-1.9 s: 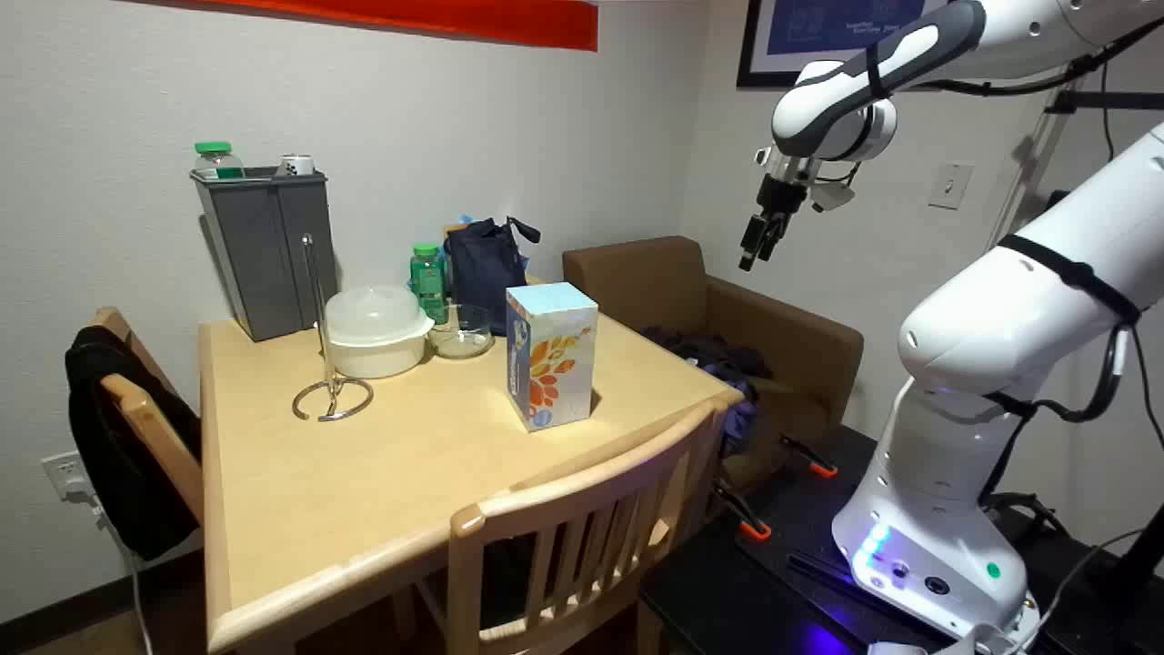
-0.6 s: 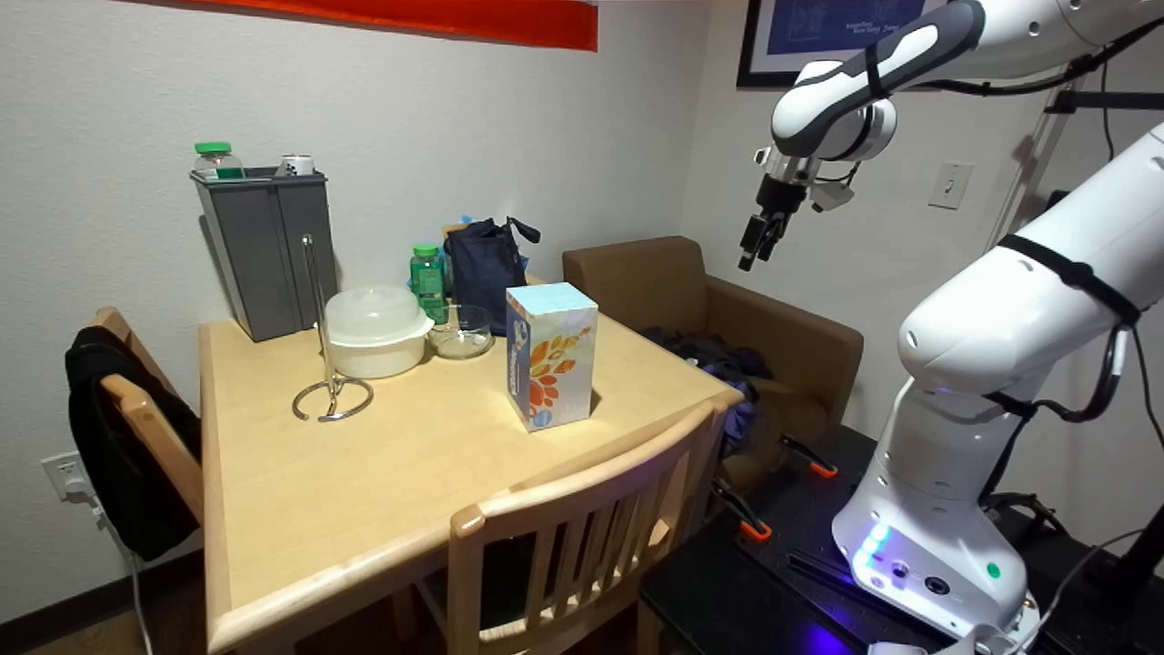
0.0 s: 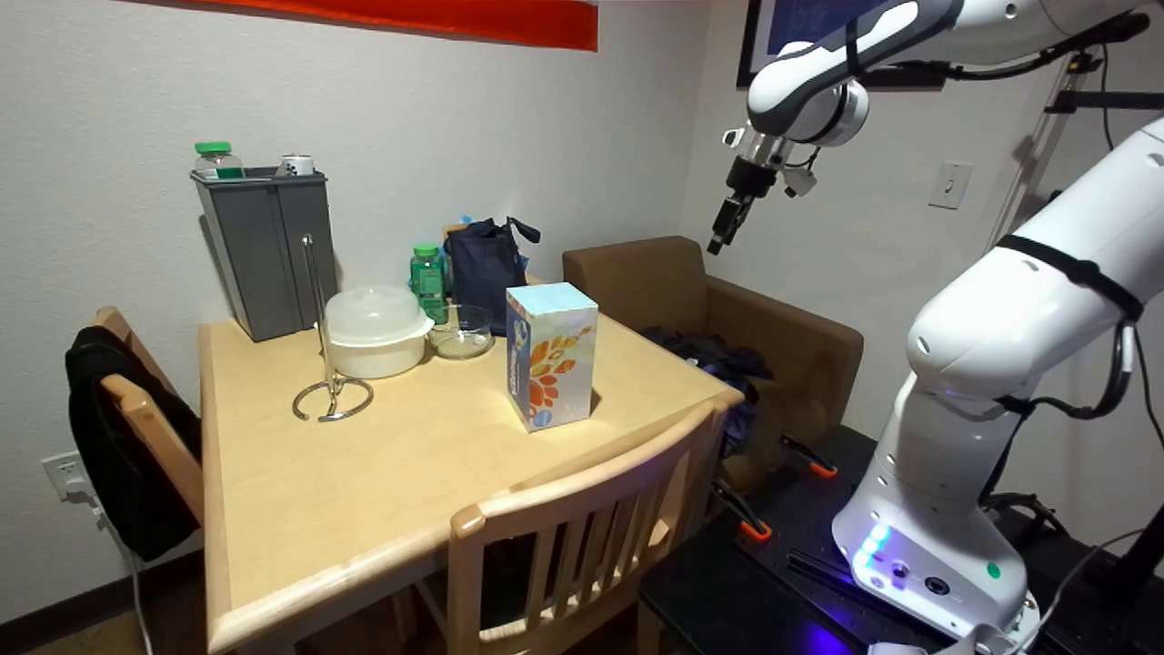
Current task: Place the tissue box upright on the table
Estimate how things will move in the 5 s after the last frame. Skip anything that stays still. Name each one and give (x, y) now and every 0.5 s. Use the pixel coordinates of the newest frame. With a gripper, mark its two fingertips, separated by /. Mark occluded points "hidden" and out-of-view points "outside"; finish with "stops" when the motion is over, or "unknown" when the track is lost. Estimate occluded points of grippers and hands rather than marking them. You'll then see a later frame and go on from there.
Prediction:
gripper: (725, 243)/(713, 253) (688, 244)/(686, 248) (669, 267)/(674, 254) (675, 269)/(680, 251) (657, 267)/(662, 246) (609, 253)/(609, 223) (602, 259)/(600, 229) (606, 269)/(601, 240) (604, 294)/(591, 258) (596, 315)/(582, 274) (594, 318)/(578, 278)

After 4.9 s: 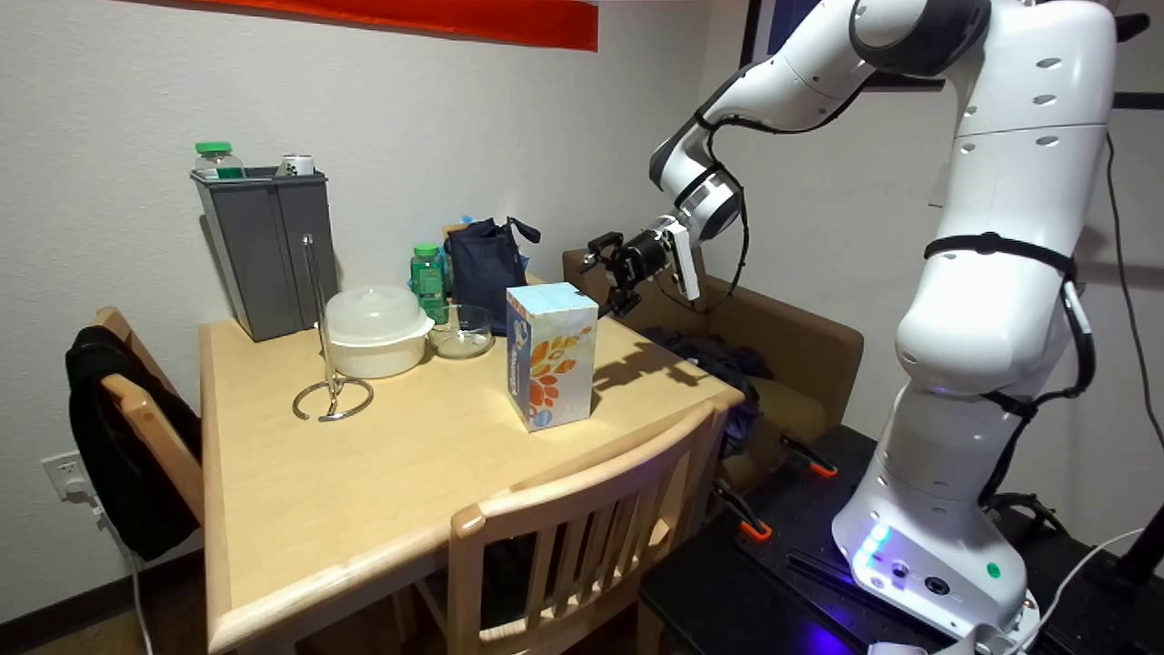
floral tissue box: (551, 355) (551, 355) (549, 355) (548, 354) (555, 348) (573, 334) (600, 315) (632, 304) (656, 326) (625, 333) (594, 339)
gripper: (593, 318)/(578, 277) (595, 326)/(579, 287) (591, 335)/(578, 299) (576, 327)/(567, 290) (567, 327)/(562, 291) (564, 313)/(561, 295) (596, 283)/(592, 276) (583, 283)/(583, 283) (612, 334)/(612, 334) (596, 339)/(596, 339) (554, 333)/(554, 333)

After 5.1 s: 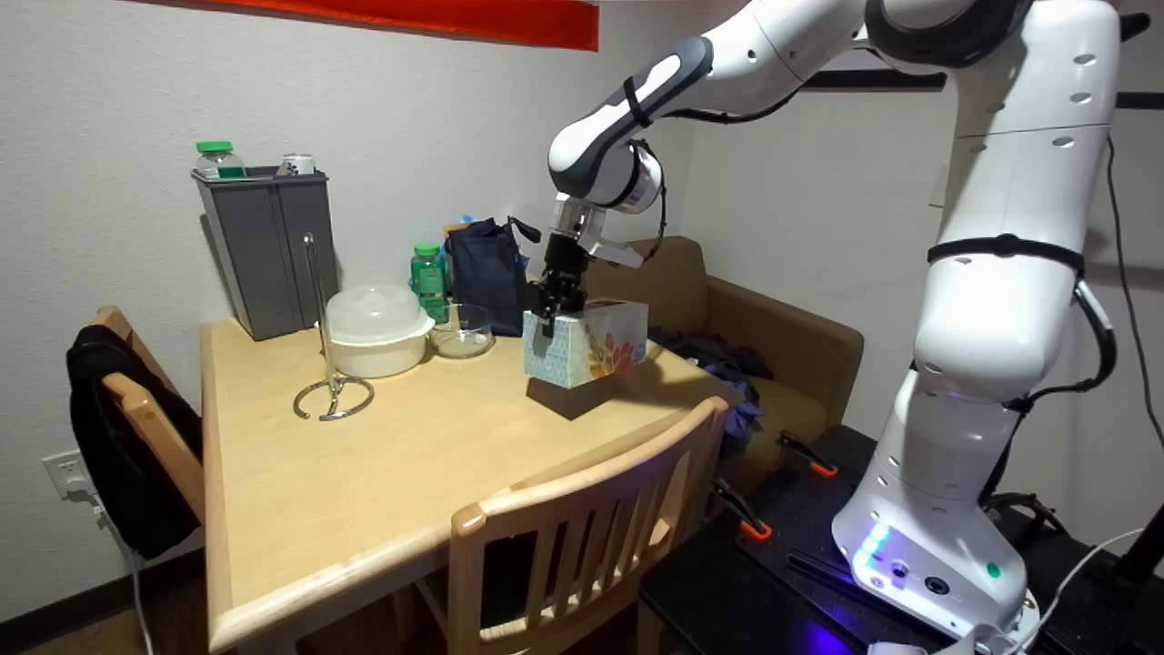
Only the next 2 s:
floral tissue box: (586, 340) (575, 355) (567, 355) (569, 355) (571, 364)
gripper: (547, 338)/(547, 338) (536, 354)/(536, 354) (527, 354)/(527, 354) (533, 353)/(530, 353) (566, 323)/(545, 329)

